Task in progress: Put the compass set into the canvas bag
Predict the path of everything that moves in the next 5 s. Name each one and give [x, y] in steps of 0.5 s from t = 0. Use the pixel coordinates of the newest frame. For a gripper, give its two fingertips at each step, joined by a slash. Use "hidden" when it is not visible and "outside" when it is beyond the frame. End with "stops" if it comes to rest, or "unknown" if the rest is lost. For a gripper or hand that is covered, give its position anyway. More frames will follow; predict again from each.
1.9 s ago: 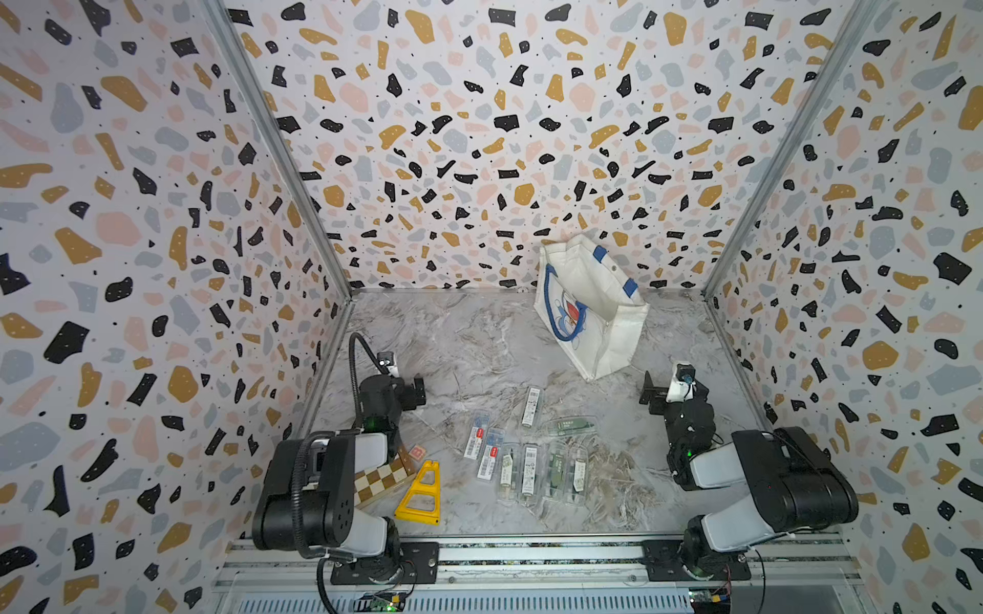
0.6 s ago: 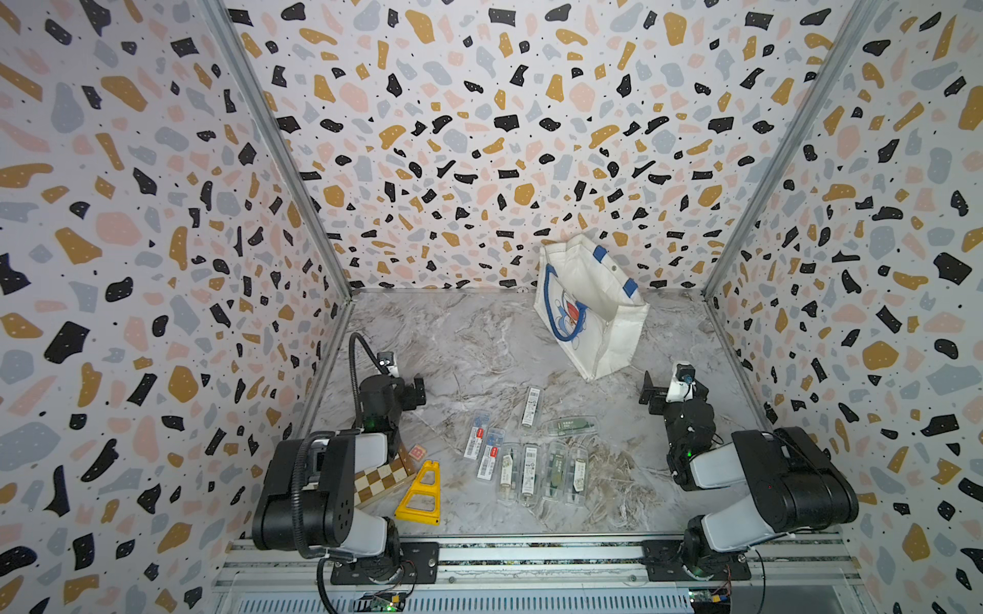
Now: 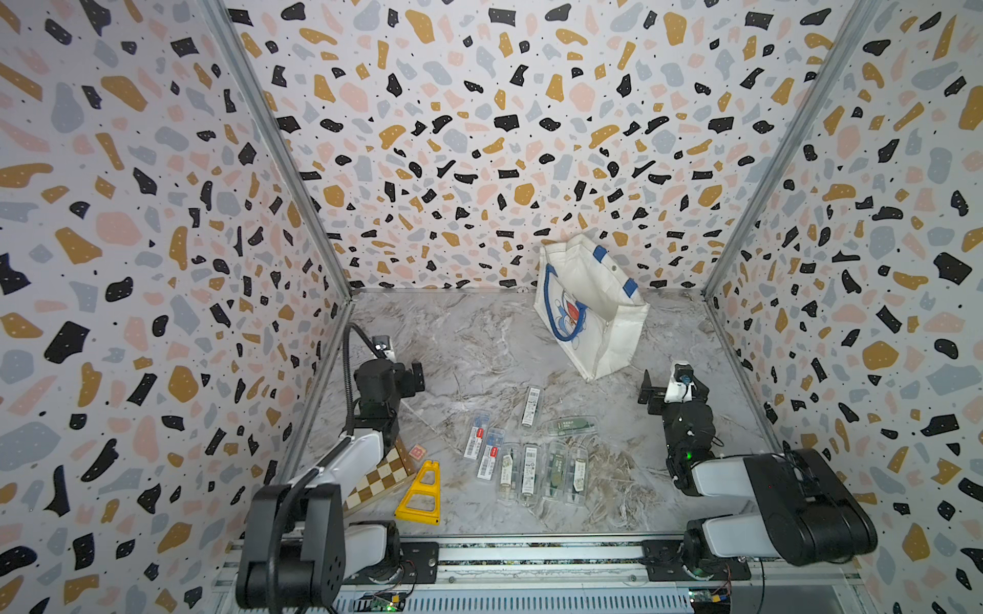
clear compass case with white label: [531, 405] [531, 405] [531, 405] [531, 405] hidden hidden [545, 387] [545, 387] [545, 387] [558, 355] [588, 274]
left gripper: [418, 364]/[421, 385] [428, 358]/[439, 381] [497, 388]/[497, 413] [541, 406]/[534, 430] [544, 406]/[535, 428] [540, 411]/[531, 428] [538, 400]/[540, 411] stops
right gripper: [645, 371]/[641, 401] [634, 358]/[628, 382] [604, 384]/[605, 408] [588, 398]/[594, 422] [590, 395]/[597, 418] [586, 391]/[594, 412] [564, 383]/[569, 398] [549, 382]/[553, 392] [548, 381]/[550, 389] [562, 348]/[563, 355] [595, 267]/[597, 274]

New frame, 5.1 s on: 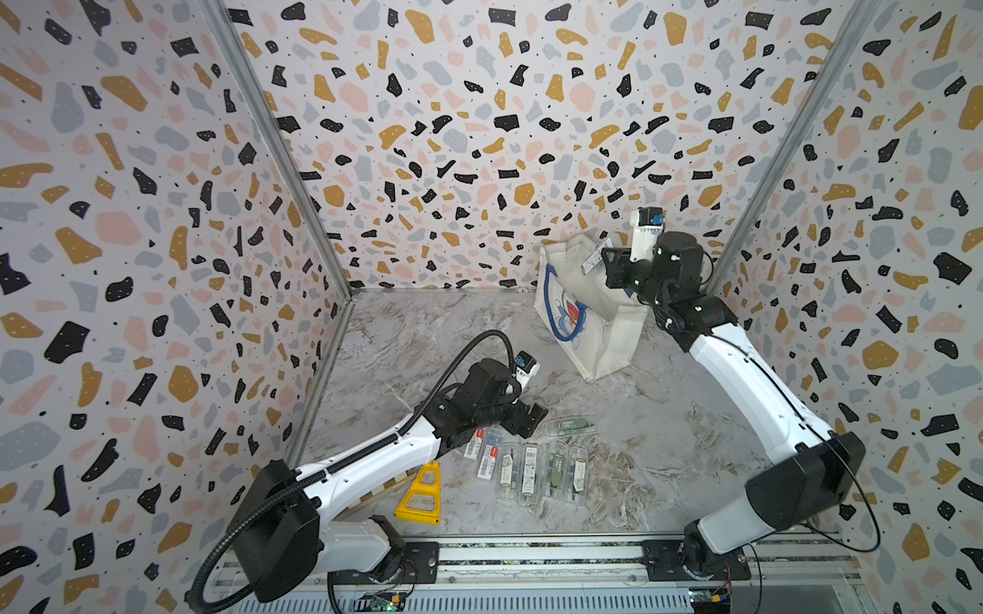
clear compass case with white label: [594, 258] [588, 284] hidden hidden hidden hidden hidden hidden hidden hidden hidden
white canvas bag with blue handles: [591, 307] [591, 307] [591, 307] [591, 307] [591, 313] [591, 329] stops
left gripper: [536, 402]/[547, 413] [530, 399]/[541, 411] [527, 399]/[538, 411] [525, 402]/[535, 414] [523, 405]/[534, 415] [523, 406]/[534, 417] [516, 410]/[525, 424] [505, 419]/[500, 442] [496, 424]/[489, 448] [488, 428]/[482, 450] [487, 430]/[482, 448]
right gripper: [602, 250]/[604, 258] [585, 273]/[587, 284] [582, 284]/[584, 296] [585, 298]/[589, 309] [585, 312]/[590, 322] [585, 328]/[592, 340] [580, 323]/[589, 341] [578, 306]/[587, 328] [571, 307]/[581, 331] [562, 313]/[574, 338] [558, 316]/[571, 341]

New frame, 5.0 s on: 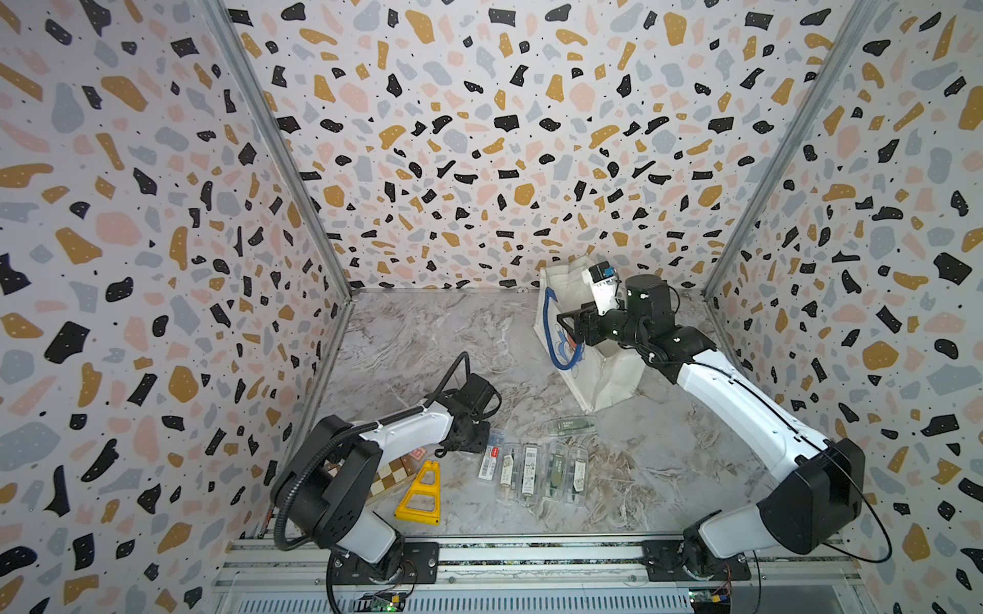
compass case with red and blue parts: [476, 439] [491, 391] [495, 393] [495, 393] [498, 396] [536, 346] [611, 292] [617, 286] hidden hidden hidden
left gripper: [487, 430]/[482, 448] [485, 405]/[495, 413] stops
right gripper: [558, 316]/[571, 341] [515, 352]/[534, 370] [493, 378]/[505, 393] [495, 379]/[501, 387] [498, 379]/[502, 385] [539, 330]/[544, 338] [615, 279]/[619, 288] [619, 276]/[622, 286] [596, 299]/[598, 311] [582, 315]/[585, 330] [581, 315]/[584, 333]

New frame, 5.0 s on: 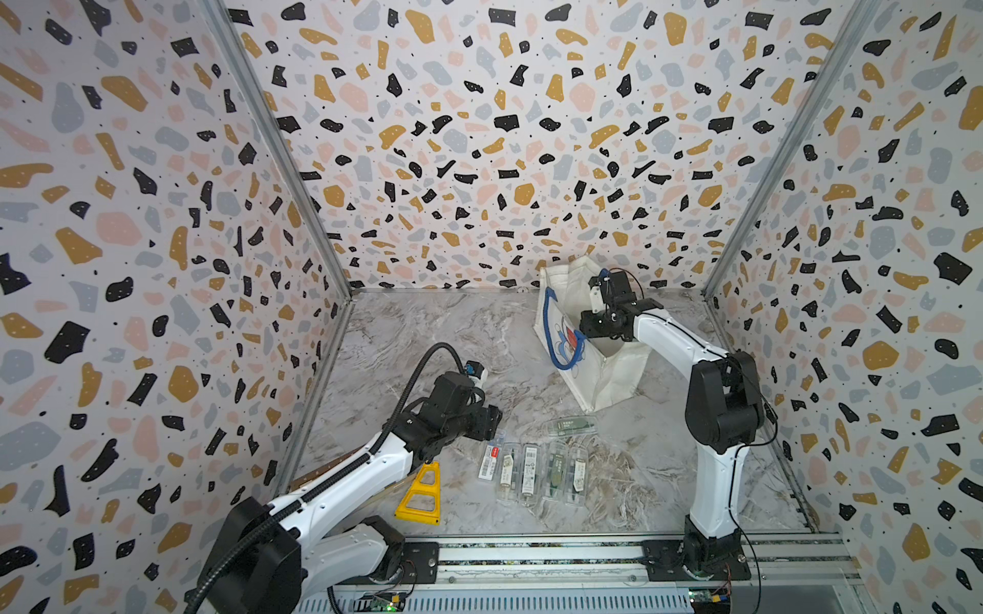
compass case with red and blue parts: [490, 457] [490, 457] [490, 457] [490, 457] [490, 457] [489, 457] [485, 456] hidden [495, 416] [496, 417] [498, 409]
left gripper: [490, 405]/[502, 413] [490, 404]/[502, 411] [493, 418]/[498, 434] [497, 432]/[494, 457] [501, 444]/[494, 471] [503, 450]/[496, 472] [501, 450]/[494, 469] [495, 439]/[496, 451] [491, 428]/[499, 436] stops
right gripper: [581, 315]/[584, 333] [599, 273]/[604, 298] [568, 312]/[579, 337] [538, 351]/[555, 376] [530, 360]/[549, 384] [530, 361]/[548, 384] [529, 363]/[547, 386] [525, 368]/[544, 390] [511, 386]/[528, 402] [495, 403]/[509, 414] [497, 398]/[503, 404]

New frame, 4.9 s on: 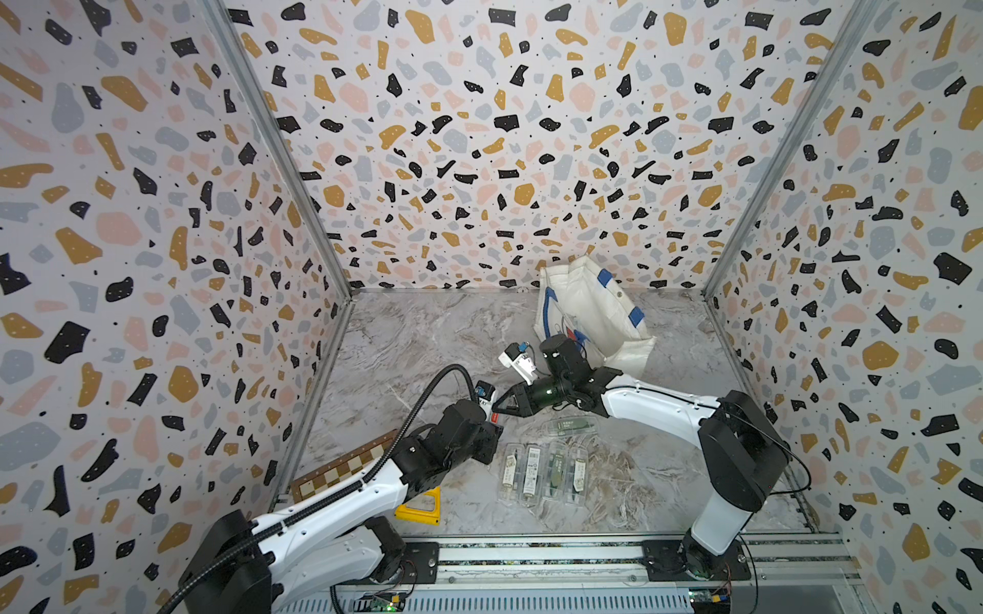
compass case with red and blue parts: [495, 418] [507, 385] [519, 352] [563, 292] hidden hidden hidden hidden hidden hidden hidden
left gripper: [493, 425]/[502, 431] [494, 415]/[504, 422] [495, 405]/[505, 413] [500, 405]/[511, 413] [501, 406]/[511, 414] [502, 408]/[512, 415] [502, 408]/[513, 416] [502, 408]/[513, 416] [506, 411]/[516, 418] [514, 415]/[525, 422] [539, 416]/[550, 427]
right gripper: [493, 407]/[499, 413] [508, 372]/[513, 378] [522, 338]/[527, 344] [566, 279]/[569, 287] [582, 275]/[584, 286] [581, 297]/[582, 311] [576, 308]/[579, 325] [567, 298]/[571, 319] [577, 277]/[583, 302] [589, 292]/[595, 318] [596, 310]/[602, 337]

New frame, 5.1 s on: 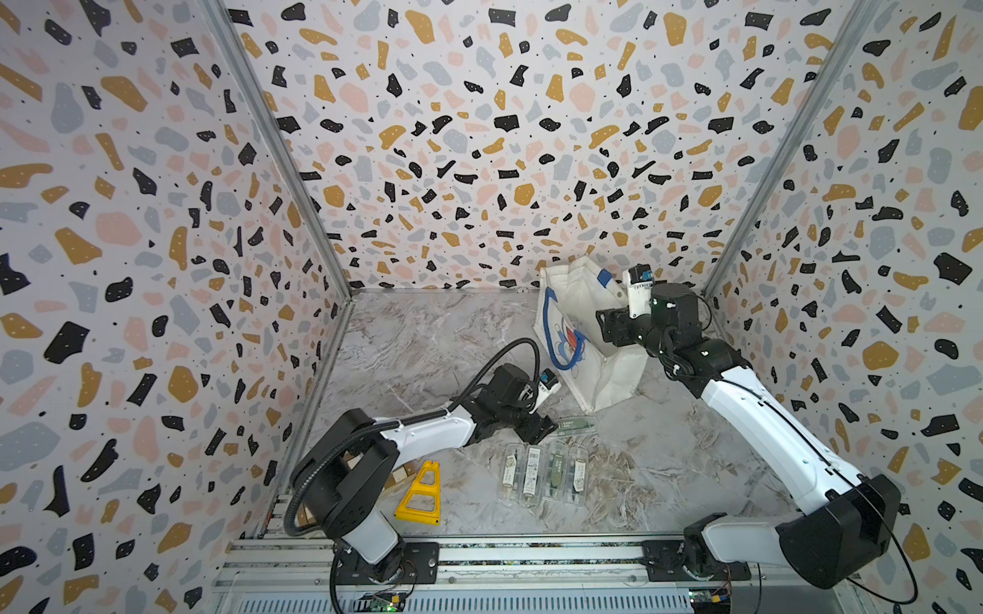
clear greenish compass case: [571, 425] [571, 425] [571, 422] [557, 414] [543, 394] [526, 382] [524, 380] [524, 375] [570, 312] hidden hidden
left gripper: [545, 416]/[556, 428] [561, 422]/[567, 437] [562, 421]/[567, 431] [544, 421]/[550, 428] [529, 406]/[535, 414] [515, 396]/[522, 402] [513, 395]/[522, 402] [510, 400]/[526, 407] [510, 413]/[526, 419] [509, 421]/[524, 426] [508, 422]/[524, 427]
right gripper: [597, 313]/[604, 341] [601, 313]/[607, 341] [599, 313]/[605, 342] [596, 314]/[604, 344] [575, 325]/[590, 353] [532, 355]/[550, 375] [527, 362]/[536, 371] [531, 360]/[536, 368] [581, 298]/[585, 305] [589, 300]/[591, 312] [582, 316]/[585, 330]

